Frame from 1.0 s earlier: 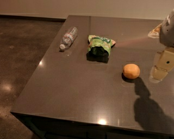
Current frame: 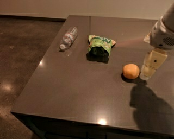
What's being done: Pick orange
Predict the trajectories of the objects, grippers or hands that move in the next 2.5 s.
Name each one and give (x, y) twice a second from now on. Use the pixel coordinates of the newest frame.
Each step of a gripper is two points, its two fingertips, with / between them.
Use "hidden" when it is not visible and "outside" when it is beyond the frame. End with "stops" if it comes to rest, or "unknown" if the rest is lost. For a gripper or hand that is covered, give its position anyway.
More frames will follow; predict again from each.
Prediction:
robot gripper: (144, 78)/(145, 40) (140, 81)/(142, 46) (136, 85)/(138, 50) (134, 85)/(135, 55) (132, 80)/(132, 63) (130, 78)/(130, 62)

